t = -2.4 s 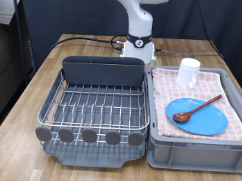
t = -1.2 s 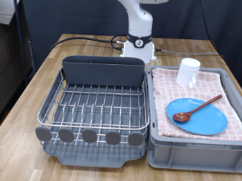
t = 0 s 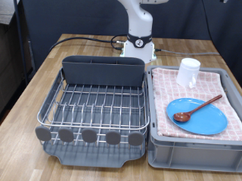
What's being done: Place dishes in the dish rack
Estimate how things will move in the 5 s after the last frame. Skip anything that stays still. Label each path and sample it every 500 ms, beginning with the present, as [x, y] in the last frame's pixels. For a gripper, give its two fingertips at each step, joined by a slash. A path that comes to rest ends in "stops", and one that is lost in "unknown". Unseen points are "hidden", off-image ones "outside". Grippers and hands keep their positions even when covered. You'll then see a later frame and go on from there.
gripper: outside/[219, 2] [197, 4]/[227, 8] [194, 21]/[224, 26] [206, 34]/[237, 40] [212, 54]/[240, 62] [207, 72]/[235, 80] [201, 83]/[228, 90] [200, 86]/[227, 94] [202, 94]/[227, 103] [198, 102]/[224, 111] [195, 103]/[220, 113]

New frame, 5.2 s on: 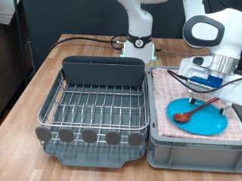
brown wooden spoon: [196, 110] [195, 110] [197, 112] [200, 106] [199, 91] [192, 71] [183, 63] [166, 49] [150, 38] [145, 38] [137, 39]
gripper: [194, 104]/[219, 113] [191, 105]/[213, 113] [196, 108]/[203, 111] [201, 105]/[204, 106] [204, 88]/[207, 89] [198, 68]/[200, 69] [190, 61]/[192, 62] [170, 49]/[171, 50] [155, 38]/[155, 39] [149, 38]/[149, 39] [141, 39]/[141, 40]

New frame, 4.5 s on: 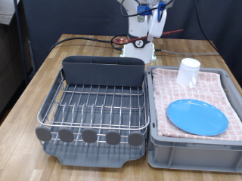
brown wooden spoon: [145, 38] [137, 39] [132, 42] [127, 45] [123, 52] [115, 62] [113, 66] stops
gripper: [149, 38]/[149, 39] [141, 39]/[141, 40] [136, 41]/[136, 42] [131, 45]/[131, 46] [127, 51]/[127, 52] [120, 58]/[120, 59] [119, 56]/[116, 63] [123, 46]/[119, 56] [131, 32]/[129, 41] [150, 24]/[154, 32] [171, 26]/[185, 33]

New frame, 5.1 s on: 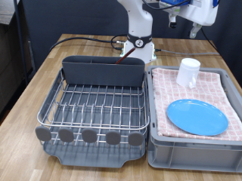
gripper: [173, 28]/[188, 36] [171, 29]/[190, 36] [172, 36]/[195, 42] [181, 49]/[205, 54] [184, 69]/[209, 72] [180, 75]/[203, 79] [174, 79]/[197, 79] [172, 82]/[193, 83] [170, 88]/[191, 88] [171, 93]/[191, 93] [172, 96]/[194, 97]

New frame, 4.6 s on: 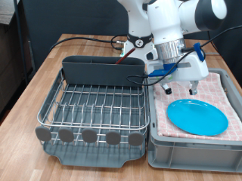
blue plate: [198, 118] [198, 118] [198, 118] [199, 118] [199, 118] [199, 118] [199, 118] [200, 119] [204, 119] [209, 119] [206, 118]
gripper: [171, 93]/[192, 94] [173, 97]/[195, 98] [176, 101]/[198, 101] [176, 102]/[198, 103] [171, 101]/[192, 103] [172, 100]/[193, 102] [174, 101]/[195, 102] [175, 101]/[196, 102] [183, 102]/[189, 102] [186, 102]/[187, 102] [183, 101]/[184, 101]

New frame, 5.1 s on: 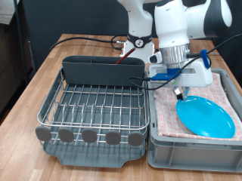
blue plate: [205, 118] [195, 107] [175, 91] [157, 80] [141, 72] [121, 63] [98, 57] [96, 57] [90, 62] [84, 68] [79, 72]
gripper: [182, 99]/[182, 99] [173, 85]/[173, 86] [159, 68]/[159, 68] [140, 51]/[140, 52] [135, 48]/[136, 49] [106, 36]/[107, 36] [82, 30]/[82, 30] [81, 29]/[81, 30] [77, 33]/[77, 33] [72, 38]/[72, 39] [66, 47]/[67, 47]

